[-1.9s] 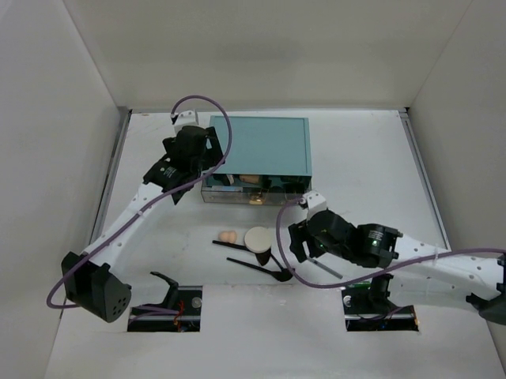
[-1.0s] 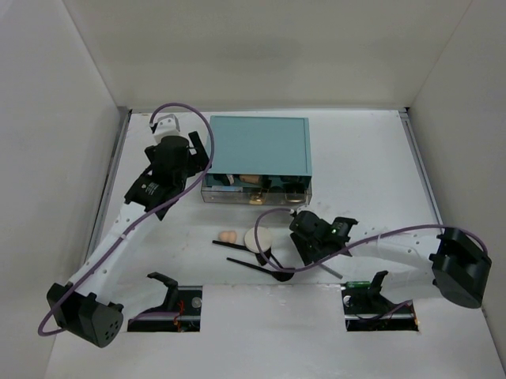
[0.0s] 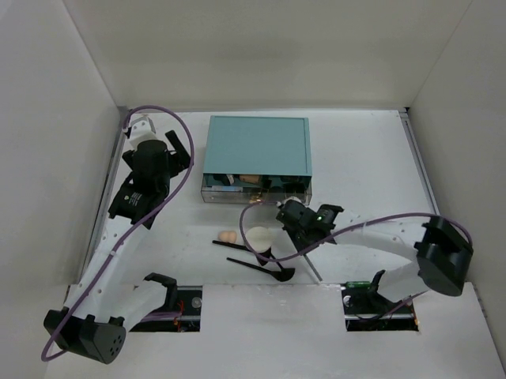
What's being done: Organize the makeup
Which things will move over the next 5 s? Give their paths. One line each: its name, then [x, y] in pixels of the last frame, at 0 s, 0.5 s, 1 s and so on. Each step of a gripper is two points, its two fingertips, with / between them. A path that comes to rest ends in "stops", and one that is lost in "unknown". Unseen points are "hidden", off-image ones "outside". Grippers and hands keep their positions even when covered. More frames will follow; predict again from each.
gray makeup pencil: [311, 265] [277, 206] [264, 186] [260, 187] stops
robot's left gripper: [156, 162]/[183, 150] [157, 163]/[185, 151] [154, 163]/[184, 150] [153, 163]/[183, 149] [226, 169]/[256, 173] [323, 243]/[335, 270] [350, 256]/[355, 285] [356, 265]/[360, 292] [358, 272]/[360, 291] [357, 266]/[359, 291] [352, 253]/[357, 277]
robot's right gripper: [300, 250]/[302, 249] [265, 188]/[267, 186] [252, 175]/[253, 173] [250, 187]/[255, 170] [342, 156]/[370, 157] [401, 180]/[421, 203] [390, 181]/[410, 202] [389, 181]/[409, 202] [389, 181]/[409, 202] [387, 180]/[407, 201] [385, 180]/[405, 200]

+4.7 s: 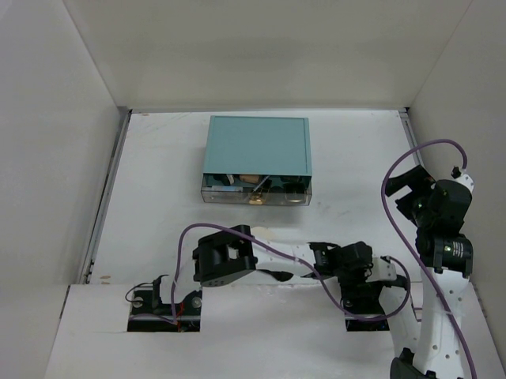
small green tube: hidden hidden hidden hidden hidden [388, 247] [398, 235] [408, 221] hidden hidden hidden
robot's left gripper: [357, 266]/[359, 291] [351, 250]/[357, 273] [356, 257]/[356, 282] [372, 235]/[365, 264] [382, 256]/[374, 269] [370, 265]/[369, 266] [356, 235]/[353, 263] [325, 167]/[344, 197] [290, 153]/[315, 178] [266, 149]/[293, 172] [263, 152]/[289, 175]
robot's right gripper: [386, 180]/[406, 200] [385, 179]/[405, 199] [382, 179]/[401, 198] [374, 180]/[393, 198] [370, 176]/[388, 195] [369, 179]/[387, 197] [372, 182]/[390, 203] [410, 196]/[416, 223] [412, 203]/[414, 226] [420, 208]/[418, 217] [419, 211]/[419, 214]

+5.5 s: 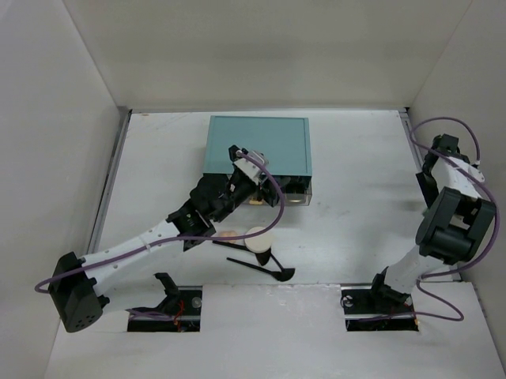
upper clear drawer with gold knob: [256, 189] [256, 189] [256, 189] [256, 189] [256, 189] [256, 189] [256, 189] [256, 189] [260, 178] [263, 168] [263, 168]
small green tube: [429, 213] hidden hidden hidden [266, 165] [256, 183] [252, 189] [252, 189] [255, 187] hidden hidden
robot's left gripper: [263, 154]/[289, 177] [262, 155]/[288, 178] [260, 154]/[287, 176] [238, 152]/[269, 169] [200, 175]/[234, 175] [183, 196]/[215, 189] [179, 189]/[209, 178] [201, 153]/[220, 147] [211, 142]/[216, 141] stops
robot's right gripper: [425, 191]/[433, 211] [424, 207]/[434, 221] [426, 208]/[429, 212] [381, 164]/[386, 167] [270, 174]/[275, 172] [260, 188]/[266, 180] [267, 186]/[272, 181] [265, 220]/[268, 218] [268, 181]/[271, 181] [261, 180]/[282, 179] [250, 187]/[271, 188]

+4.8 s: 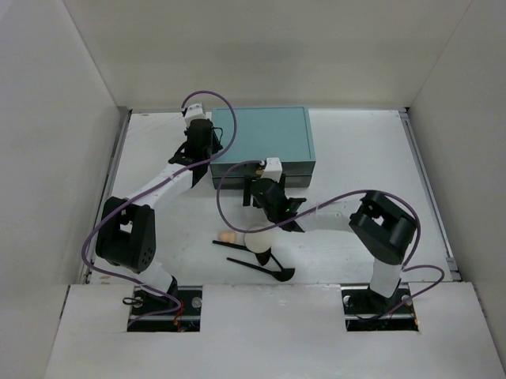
lower clear drawer with gold knob: [262, 182] [262, 182] [266, 195] [265, 207] [264, 212] stops
round cream powder puff: [258, 239] [258, 239] [258, 239] [258, 240] hidden hidden hidden [258, 197] [259, 201] [260, 205] [261, 207]
large black fan brush: [242, 249] [242, 249] [242, 249] [242, 249] [241, 257] [241, 263] [240, 266] stops
long black powder brush: [255, 268] [255, 268] [255, 268] [255, 268] [254, 269] [253, 273] [251, 278] stops
small black fan brush: [278, 264] [278, 264] [278, 264] [278, 264] [281, 267] [283, 272] [281, 263] [281, 221] [284, 219] [287, 217] [288, 216]
robot's left gripper: [211, 140]/[215, 139] [211, 140]/[215, 139] [215, 141]/[219, 140] [216, 142]/[221, 141] [207, 148]/[224, 144] [185, 148]/[205, 142] [169, 164]/[188, 157] [173, 195]/[191, 188] [176, 214]/[197, 206] [206, 238]/[228, 240] [217, 237]/[236, 240]
robot's right gripper: [247, 190]/[268, 188] [254, 183]/[272, 184] [260, 197]/[272, 197] [249, 231]/[268, 226] [246, 247]/[268, 237] [251, 255]/[261, 249] [247, 249]/[250, 247] [258, 190]/[261, 188] [248, 204]/[262, 186] [272, 190]/[295, 178] [282, 200]/[306, 191]

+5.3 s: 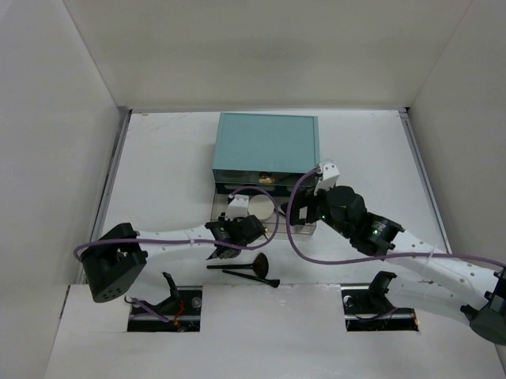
large black fan brush: [238, 266] [238, 266] [238, 266] [238, 266] hidden hidden [246, 243] hidden hidden hidden [250, 244]
long black powder brush: [251, 278] [251, 278] [251, 278] [251, 277] [252, 273] [254, 268] [253, 270] [254, 270] hidden hidden [256, 212]
robot's left gripper: [229, 234]/[235, 235] [242, 235]/[245, 236] [231, 195]/[241, 196] [184, 177]/[216, 173] [154, 194]/[186, 184] [151, 196]/[182, 184] [150, 196]/[181, 184] [150, 196]/[182, 184] [150, 196]/[182, 184] [166, 211]/[196, 202] [178, 227]/[206, 217]
robot's right gripper: [282, 205]/[305, 195] [275, 265]/[289, 244] [248, 290]/[256, 266] [229, 280]/[234, 258] [226, 264]/[228, 259] [228, 247]/[228, 247] [231, 247]/[232, 243] [242, 275]/[243, 264] [240, 261]/[241, 260] [244, 194]/[245, 192] [238, 215]/[244, 198]

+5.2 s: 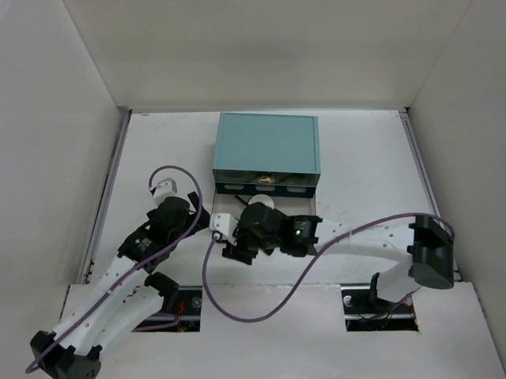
lower clear drawer with gold knob: [263, 213] [263, 213] [263, 213] [263, 213] [263, 213] [263, 213] [263, 213] [264, 207] [265, 194] [266, 189] [266, 189]
large black fan brush: [250, 244] hidden hidden [254, 231] [268, 209] [277, 212] [278, 212] [278, 212] hidden hidden hidden
robot's left gripper: [180, 225]/[207, 214] [173, 209]/[200, 194] [136, 185]/[163, 166] [138, 199]/[166, 181] [184, 198]/[212, 188] [210, 154]/[239, 148] [212, 139]/[232, 136] [219, 136]/[222, 135] [219, 136]/[223, 135] [218, 136]/[222, 135] [157, 144]/[188, 133]
robot's right gripper: [228, 255]/[230, 237] [233, 252]/[237, 237] [231, 245]/[232, 244] [226, 223]/[227, 220] [257, 196]/[261, 191] [272, 207]/[289, 191] [268, 247]/[288, 229] [259, 251]/[262, 249] [276, 200]/[278, 200] [273, 191]/[280, 191] [296, 199]/[324, 199]

